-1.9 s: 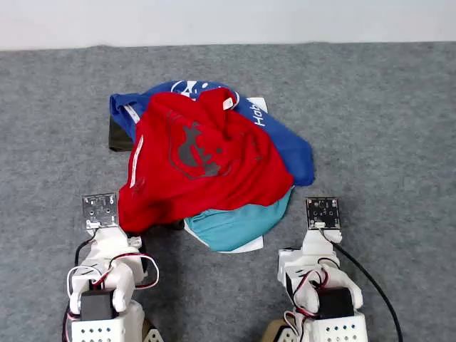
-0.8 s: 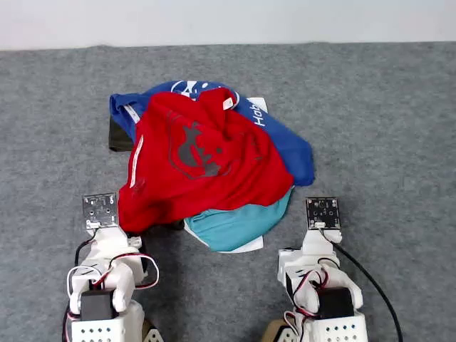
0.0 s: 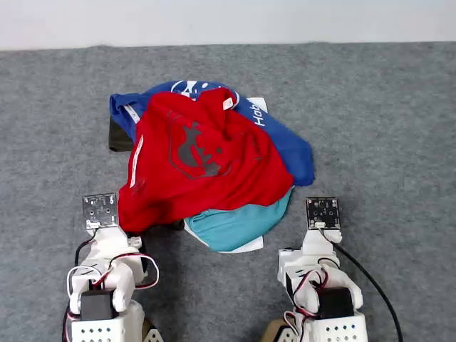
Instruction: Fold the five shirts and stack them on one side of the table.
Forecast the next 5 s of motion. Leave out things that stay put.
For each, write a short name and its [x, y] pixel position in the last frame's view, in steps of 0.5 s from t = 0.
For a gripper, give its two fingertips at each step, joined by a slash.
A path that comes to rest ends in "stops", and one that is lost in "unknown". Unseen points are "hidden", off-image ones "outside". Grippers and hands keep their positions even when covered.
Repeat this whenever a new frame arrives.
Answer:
left gripper: [131, 240]/[121, 240] [131, 240]/[121, 240] [131, 240]/[121, 240] [131, 240]/[121, 240] [137, 233]/[127, 233] [131, 215]/[121, 217] [116, 213]/[106, 214] [102, 209]/[92, 210] [89, 191]/[79, 192] [99, 180]/[89, 179] [147, 170]/[134, 164]

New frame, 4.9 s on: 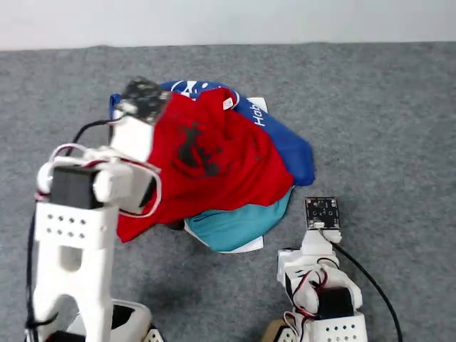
red shirt: [199, 161] [199, 161] [199, 161] [187, 152] [154, 146] [77, 182] [1, 217] [4, 244] [6, 260] stops
blue shirt: [214, 134] [214, 134] [214, 134] [208, 130] [184, 132] [99, 167] [14, 201] [20, 209] [24, 214] stops
dark olive shirt: [161, 164] [161, 164] [161, 164] [154, 160] [136, 158] [94, 170] [53, 182] [49, 183] stops
teal shirt: [227, 176] [227, 176] [227, 176] [227, 176] [227, 176] [227, 176] [227, 176] [227, 176] [227, 176] [227, 176] [206, 165]
left gripper: [138, 174]/[127, 169] [182, 154]/[162, 145] [217, 166]/[186, 150] [200, 147]/[176, 136] [158, 116]/[150, 115] outside outside outside [112, 142]/[80, 150] [226, 181]/[195, 162] [194, 167]/[174, 155]
right gripper: [292, 250]/[302, 250] [279, 252]/[289, 251] [303, 246]/[312, 247] [312, 243]/[321, 245] stops

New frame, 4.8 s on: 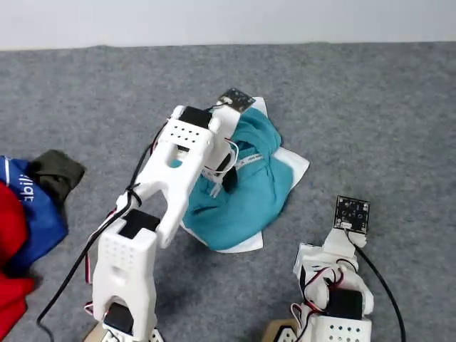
teal shirt: [227, 176] [175, 148] [128, 141] [87, 165] [46, 190] stops
white shirt: [231, 177] [231, 177] [231, 177] [231, 177] [231, 177] [231, 177] [231, 177] [231, 177] [231, 176] [218, 157] [200, 173]
left gripper: [229, 190]/[205, 174] [141, 132]/[127, 127] [75, 97]/[66, 102] [40, 96]/[33, 112] [6, 95]/[0, 123] [180, 125]/[138, 123] [256, 165]/[218, 148] [253, 171]/[238, 161] [241, 141]/[234, 136] [190, 98]/[181, 95] [146, 132]/[137, 131]
right gripper: [311, 246]/[320, 247] [311, 246]/[320, 247] [311, 246]/[320, 247] [311, 246]/[320, 247] [311, 246]/[320, 247] [311, 246]/[320, 247] [311, 246]/[320, 247] [311, 246]/[320, 247] [311, 246]/[320, 247] [311, 246]/[320, 247] [304, 223]/[315, 223]

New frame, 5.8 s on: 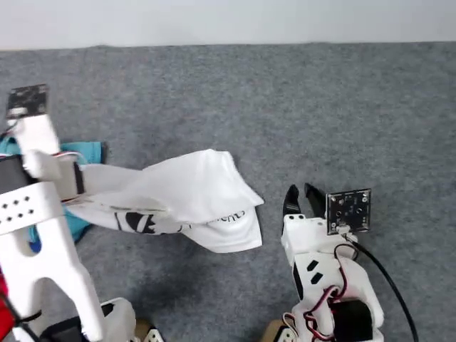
white shirt: [171, 199] [160, 208] [150, 217] [148, 219] [146, 221] [146, 221] [146, 221] [146, 221] [146, 221] [146, 220] [144, 212]
left gripper: [76, 187]/[67, 190] [114, 181]/[88, 185] [152, 175]/[110, 180] [188, 197]/[154, 186] [224, 219]/[199, 192] [219, 220]/[200, 197] [209, 204]/[201, 196] [220, 221]/[208, 209] [220, 221]/[210, 210] [213, 204]/[205, 197] [147, 145]/[138, 142]
right gripper: [294, 186]/[306, 184] [293, 194]/[305, 192] [291, 202]/[304, 199] [303, 208]/[316, 207] [314, 215]/[328, 215] stops

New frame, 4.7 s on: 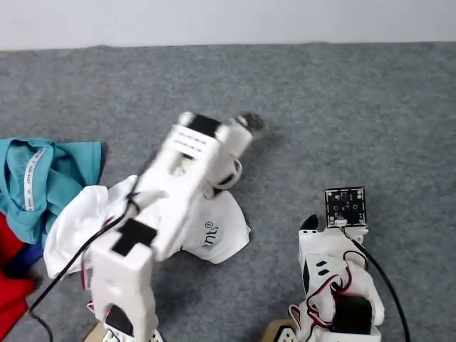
white shirt: [146, 220] [135, 215] [111, 221] [110, 222] [108, 222] [107, 225] [105, 227] [105, 229] [114, 217] [121, 212] [123, 212]
left gripper: [209, 195]/[202, 189] [109, 160]/[100, 158] [13, 195]/[6, 199] [9, 204]/[2, 208] [11, 207]/[4, 211] [13, 210]/[5, 214] [15, 213]/[7, 217] [17, 215]/[9, 219] [11, 204]/[4, 209] [31, 195]/[24, 199] [36, 199]/[28, 203]
right gripper: [314, 215]/[328, 215] [301, 212]/[313, 209] [269, 204]/[281, 197] [208, 202]/[221, 188] [195, 215]/[204, 198] [185, 221]/[194, 206] [179, 226]/[188, 214] [178, 229]/[185, 222] [211, 191]/[217, 184] [221, 188]/[227, 180] [210, 184]/[225, 170]

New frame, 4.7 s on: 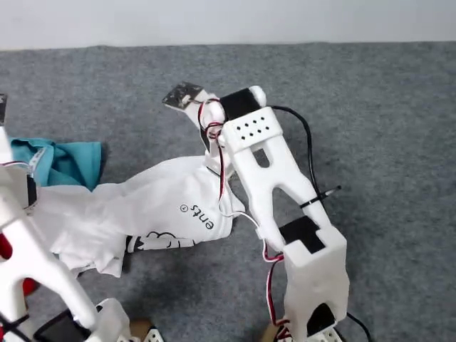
white shirt: [123, 212] [123, 212] [123, 212] [131, 195] [148, 190] [165, 184] [182, 178] [182, 198] stops
left gripper: [34, 198]/[26, 202] [37, 200]/[29, 204] [37, 200]/[29, 204] [31, 175]/[24, 179] [50, 180]/[42, 180] [68, 184]/[60, 182] [87, 188]/[78, 184] [98, 228]/[90, 222] [87, 224]/[79, 217] [84, 223]/[76, 216] [84, 223]/[76, 216]
right gripper: [218, 180]/[231, 167] [205, 187]/[222, 172] [205, 194]/[212, 186] [229, 148]/[236, 141] [245, 151]/[251, 144] [261, 154]/[266, 146] [276, 157]/[281, 149] [272, 229]/[276, 220] [275, 239]/[280, 217] [261, 252]/[268, 224] [267, 250]/[273, 225]

